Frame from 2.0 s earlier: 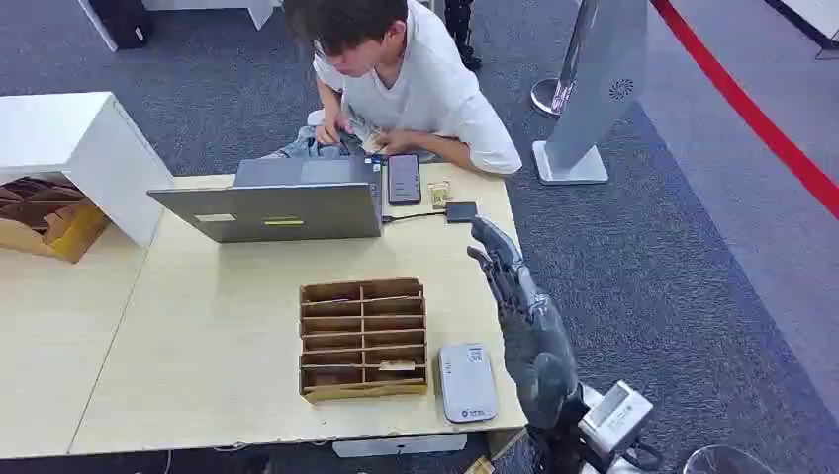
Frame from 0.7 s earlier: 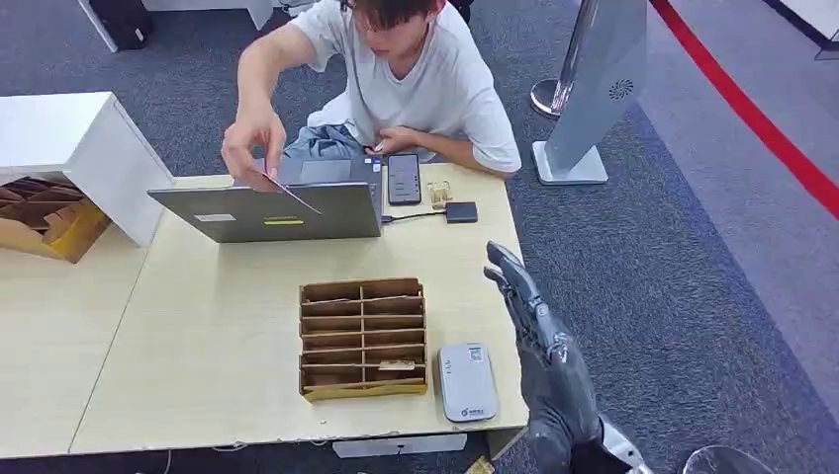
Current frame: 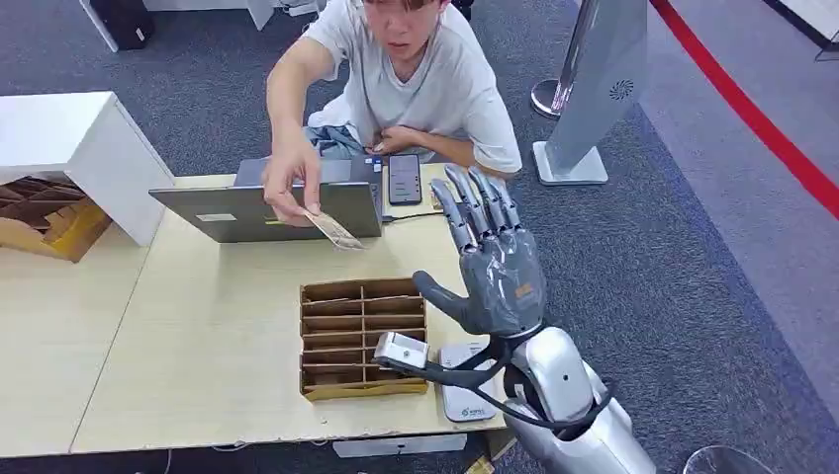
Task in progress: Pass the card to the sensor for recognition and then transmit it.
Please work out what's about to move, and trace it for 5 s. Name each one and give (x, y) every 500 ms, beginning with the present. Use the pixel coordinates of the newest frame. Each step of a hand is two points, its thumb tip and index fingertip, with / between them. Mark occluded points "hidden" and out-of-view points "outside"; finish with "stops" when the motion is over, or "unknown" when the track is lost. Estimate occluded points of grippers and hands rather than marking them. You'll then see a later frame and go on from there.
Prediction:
yellow patterned card: (332, 229) (414, 262) (420, 257) (423, 245) (428, 258) (435, 308) (456, 338) (464, 351) (468, 362) (472, 373) (476, 371)
robot hand: (418, 278)/(435, 183) (427, 283)/(421, 189) (430, 277)/(421, 199) (431, 253)/(424, 239) (437, 263)/(431, 248) (450, 313)/(451, 291) (469, 342)/(472, 318) (472, 354)/(480, 333) (476, 365)/(484, 345) (480, 376)/(488, 357) (482, 373)/(490, 354)
human hand on the left: (313, 210)/(307, 221) (393, 241)/(383, 250) (398, 238)/(388, 250) (387, 208)/(380, 219) (304, 112)/(295, 126) (258, 145)/(250, 152) (248, 157)/(239, 158) stops

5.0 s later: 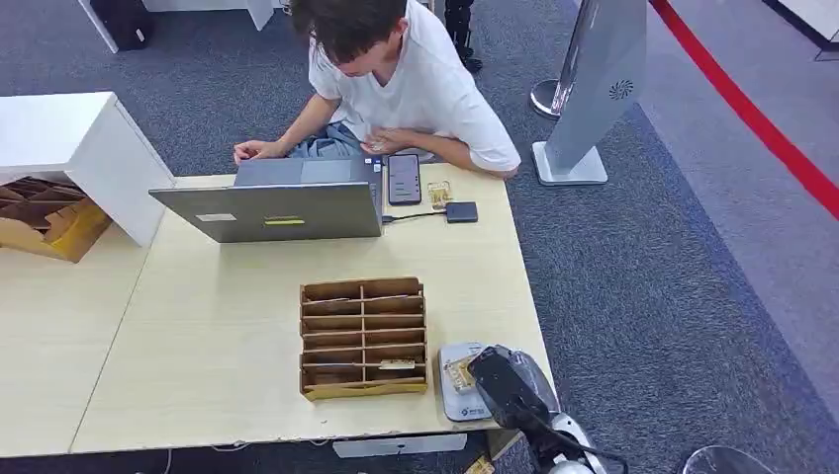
yellow patterned card: (476, 371) (475, 372) (473, 371) (473, 371) (473, 371) (482, 356) (491, 342) (499, 327) (492, 305) (484, 283) (452, 259)
robot hand: (482, 373)/(490, 354) (481, 372)/(488, 350) (480, 371)/(486, 351) (480, 371)/(486, 351) (480, 371)/(486, 351) (487, 358)/(494, 339) (495, 345)/(501, 327) (502, 333)/(509, 316) (501, 312)/(504, 294) (499, 291)/(499, 272) (466, 267)/(465, 248)
human hand on the left: (244, 158)/(237, 164) (245, 158)/(239, 164) (245, 158)/(239, 164) (248, 158)/(240, 164) (250, 157)/(243, 160) (290, 147)/(283, 154) (329, 137)/(323, 148) (368, 127)/(363, 143) (385, 137)/(385, 144) (401, 147)/(408, 145) (420, 213)/(428, 230)

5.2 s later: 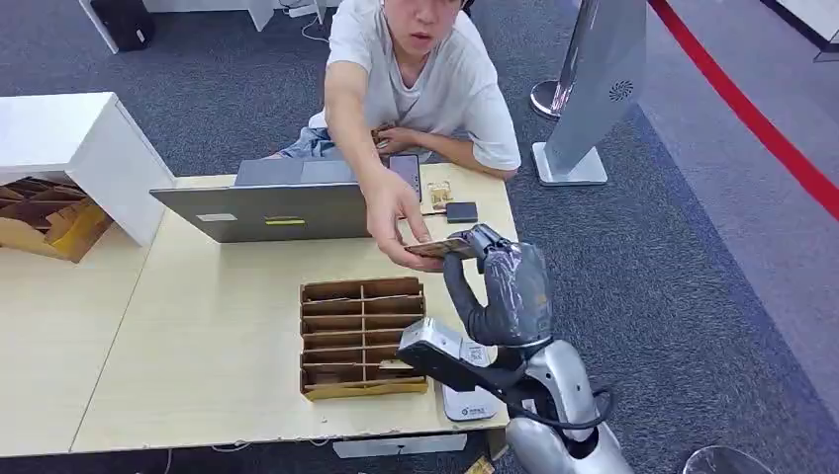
yellow patterned card: (439, 249) (437, 246) (397, 178) (366, 124) hidden hidden hidden hidden hidden hidden hidden
robot hand: (452, 258)/(451, 238) (442, 255)/(440, 237) (417, 285)/(439, 221) (406, 314)/(442, 210) (452, 340)/(461, 220) (490, 365)/(475, 232) (487, 390)/(468, 250) (443, 406)/(452, 262) (405, 403)/(406, 286) (381, 402)/(373, 305) (381, 404)/(363, 315)
human hand on the left: (427, 240)/(437, 264) (413, 241)/(429, 262) (384, 173)/(387, 187) (364, 121)/(358, 130) (379, 129)/(377, 144) (391, 135)/(393, 156) (397, 138)/(397, 157) (409, 141)/(408, 162) (405, 141)/(402, 161) (399, 140)/(397, 160) (391, 139)/(392, 159)

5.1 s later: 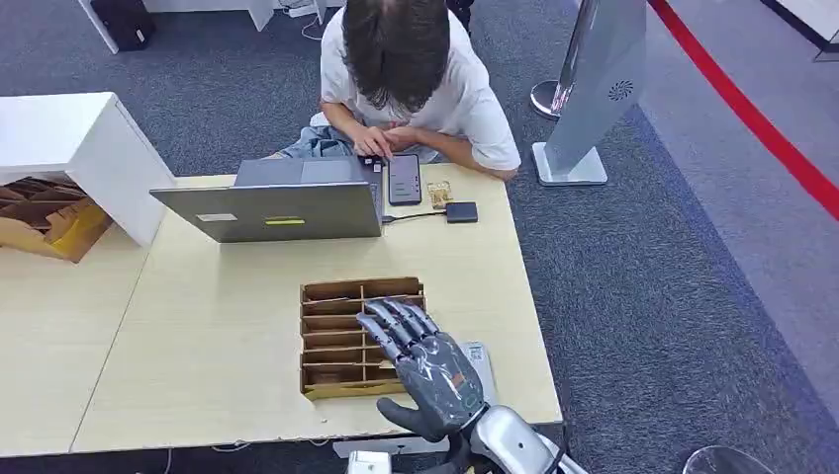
robot hand: (381, 405)/(361, 317) (385, 408)/(361, 321) (391, 412)/(365, 327) (393, 413)/(367, 329) (392, 412)/(366, 328) (386, 406)/(361, 324) (383, 402)/(359, 321) (383, 400)/(361, 321) (385, 395)/(365, 322) (389, 388)/(372, 324) (392, 390)/(376, 327)
human hand on the left: (389, 139)/(391, 158) (391, 139)/(394, 156) (394, 139)/(394, 158) (399, 140)/(398, 160) (402, 140)/(400, 160) (401, 139)/(398, 158) (400, 139)/(397, 159) (397, 139)/(396, 159) (399, 140)/(399, 158) (410, 144)/(407, 163) (402, 142)/(400, 160)

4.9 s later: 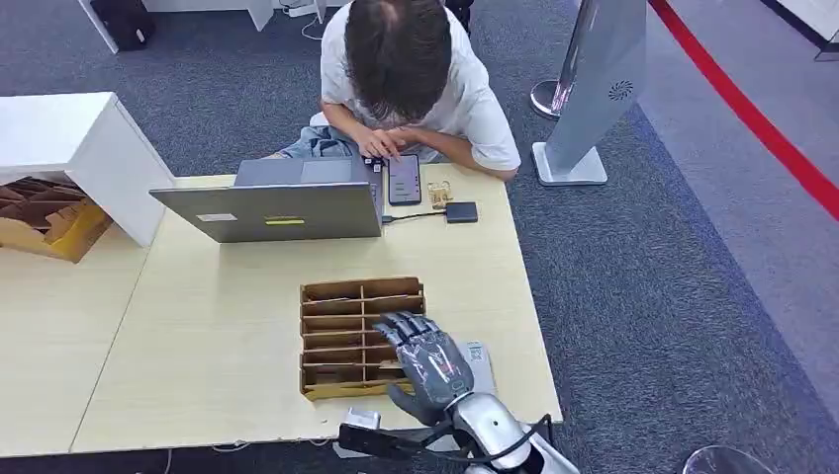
robot hand: (391, 389)/(375, 326) (398, 393)/(383, 330) (403, 392)/(389, 335) (404, 389)/(391, 339) (403, 387)/(392, 341) (403, 386)/(391, 343) (404, 387)/(390, 345) (404, 388)/(391, 349) (405, 376)/(400, 362) (404, 373)/(400, 360) (401, 368)/(399, 354)

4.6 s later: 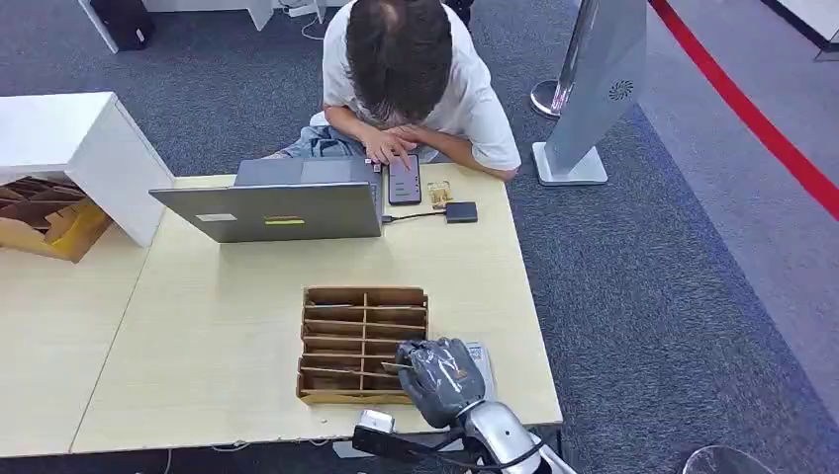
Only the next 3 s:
tan card: (399, 367) (400, 360) (400, 340) (401, 317) (408, 292) (413, 264) (412, 245)
robot hand: (402, 372)/(400, 357) (401, 367)/(399, 354) (405, 347)/(402, 334) (410, 326)/(405, 313) (415, 300)/(408, 287) (416, 270)/(411, 257) (416, 250)/(410, 237)
human hand on the left: (413, 144)/(410, 169) (399, 148)/(392, 173) (381, 143)/(375, 161) (361, 134)/(362, 140) (358, 162)/(360, 176) (389, 224)/(378, 257) (405, 234)/(402, 253)

